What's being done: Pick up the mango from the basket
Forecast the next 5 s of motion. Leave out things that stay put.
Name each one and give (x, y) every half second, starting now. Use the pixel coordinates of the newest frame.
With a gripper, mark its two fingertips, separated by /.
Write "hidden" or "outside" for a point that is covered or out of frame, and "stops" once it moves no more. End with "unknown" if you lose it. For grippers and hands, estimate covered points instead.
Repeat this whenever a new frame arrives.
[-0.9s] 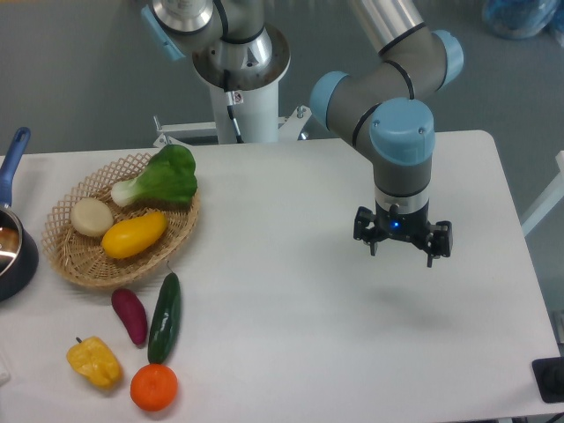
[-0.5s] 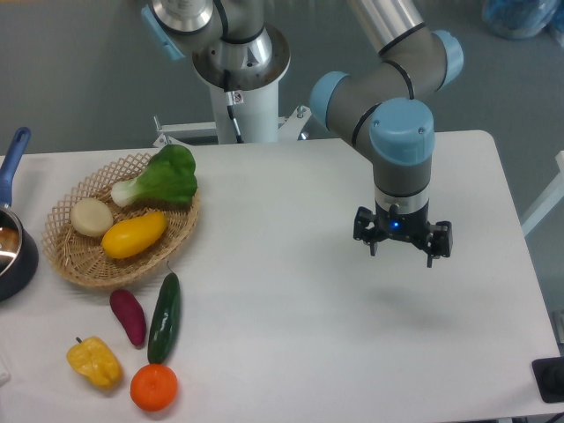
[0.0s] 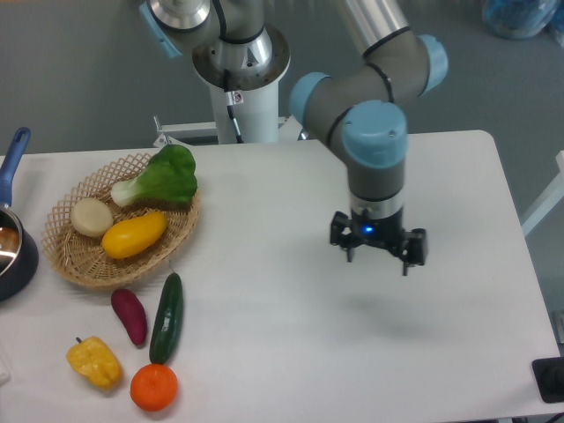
yellow mango: (134, 234) (134, 234) (134, 234) (134, 234) (134, 234) (134, 234) (134, 235) (134, 237) (146, 244) (213, 260) (332, 276)
gripper: (415, 266)/(363, 255) (294, 271)/(250, 255) (196, 260)/(152, 244) (155, 243)/(118, 222) (162, 247)/(127, 226) (155, 248)/(121, 226) (154, 249)/(122, 227) (146, 248)/(137, 242) (137, 243)/(131, 240) (237, 262)/(224, 259) (357, 277)/(342, 275)

